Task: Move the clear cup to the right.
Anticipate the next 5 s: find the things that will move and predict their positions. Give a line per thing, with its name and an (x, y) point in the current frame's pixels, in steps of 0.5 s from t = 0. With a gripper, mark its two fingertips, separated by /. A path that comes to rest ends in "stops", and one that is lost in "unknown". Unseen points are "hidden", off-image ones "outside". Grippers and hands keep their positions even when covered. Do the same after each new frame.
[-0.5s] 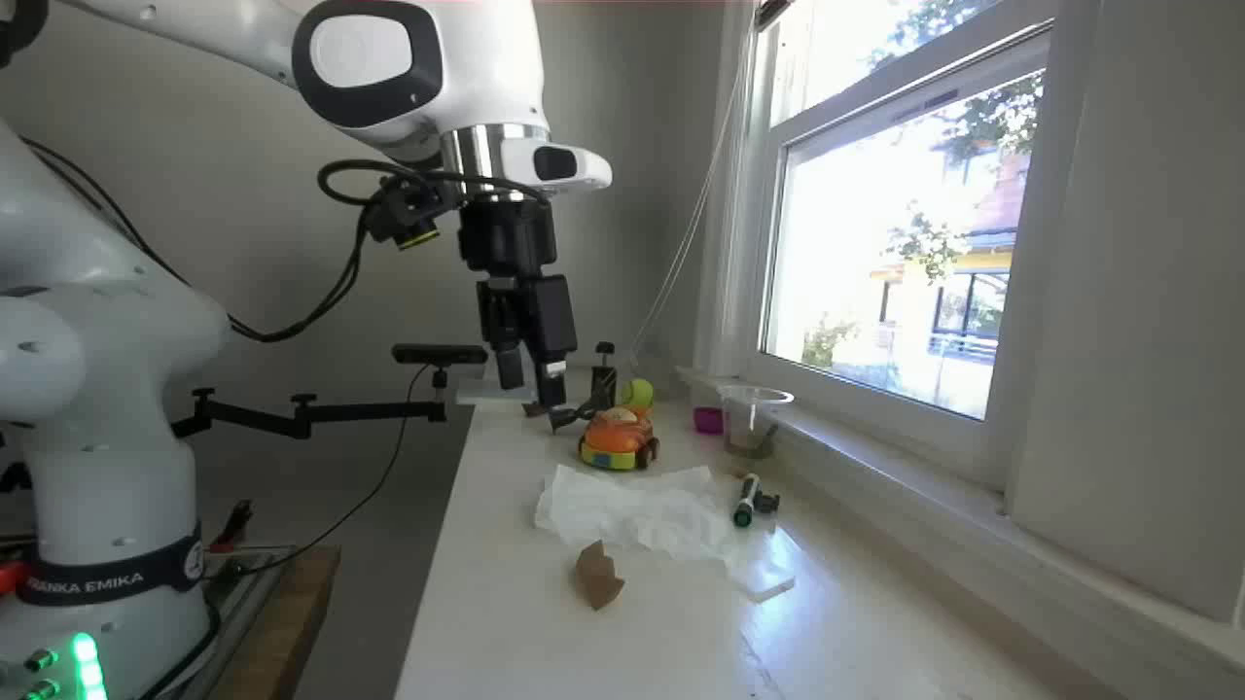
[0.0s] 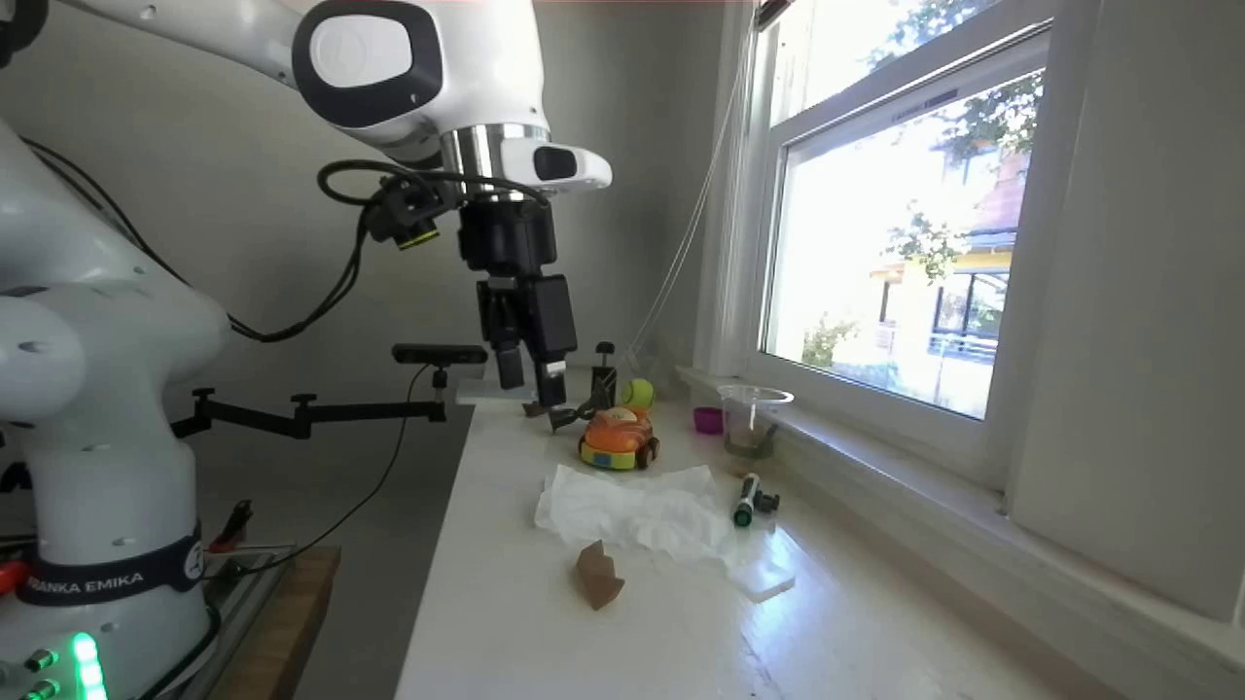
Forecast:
clear plastic cup: (753, 422) (753, 422) (753, 422) (753, 422) (753, 422) (757, 425) (764, 420) (794, 412) (842, 444) (893, 506) (889, 578)
gripper: (550, 406)/(514, 390) (595, 406)/(567, 385) (679, 412)/(653, 390) (747, 412)/(731, 388) (771, 427)/(764, 402) (775, 438)/(773, 428) (777, 421)/(777, 420) (810, 389)/(810, 388) (862, 392)/(863, 390) (902, 459)/(906, 457) (904, 568)/(911, 565)

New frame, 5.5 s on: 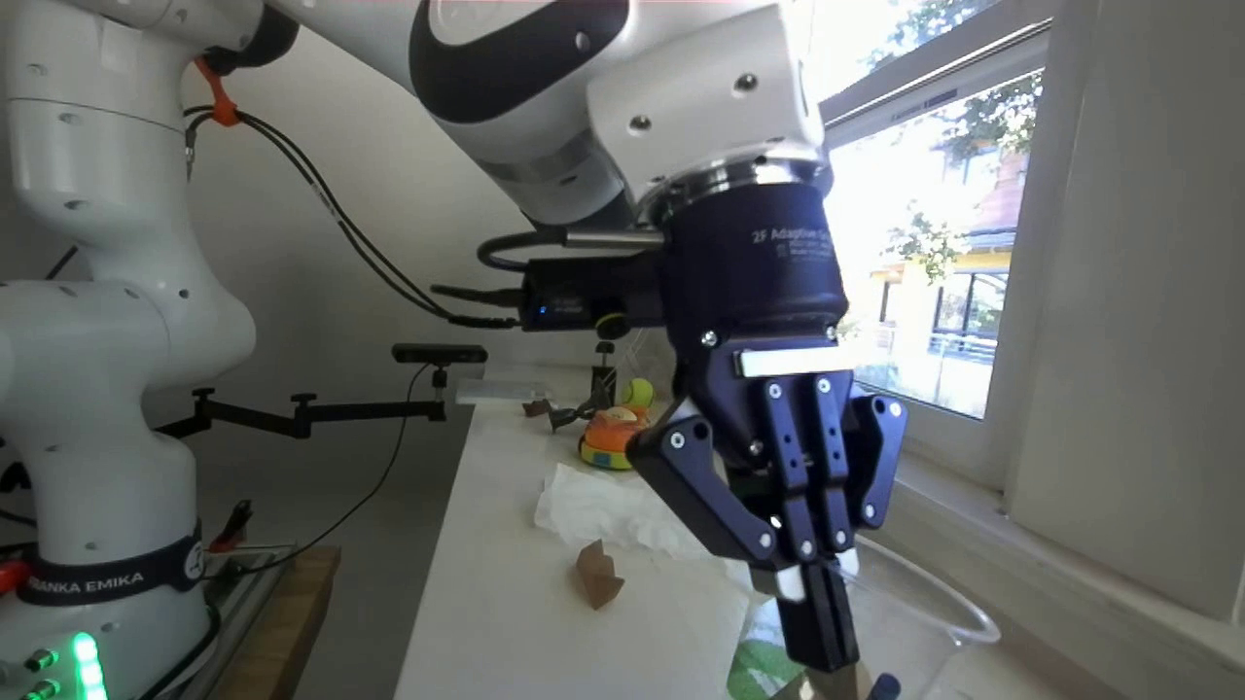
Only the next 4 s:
clear plastic cup: (858, 649) (866, 636) (877, 621) (887, 623) (889, 626) (888, 622) (890, 622) stops
gripper: (816, 669)/(824, 666) (833, 626)/(839, 623) (869, 609)/(873, 605) (869, 619)/(874, 615) (855, 638)/(861, 634) (857, 627)/(863, 623) (830, 635)/(854, 618) (801, 609)/(880, 549) (753, 450)/(799, 408)

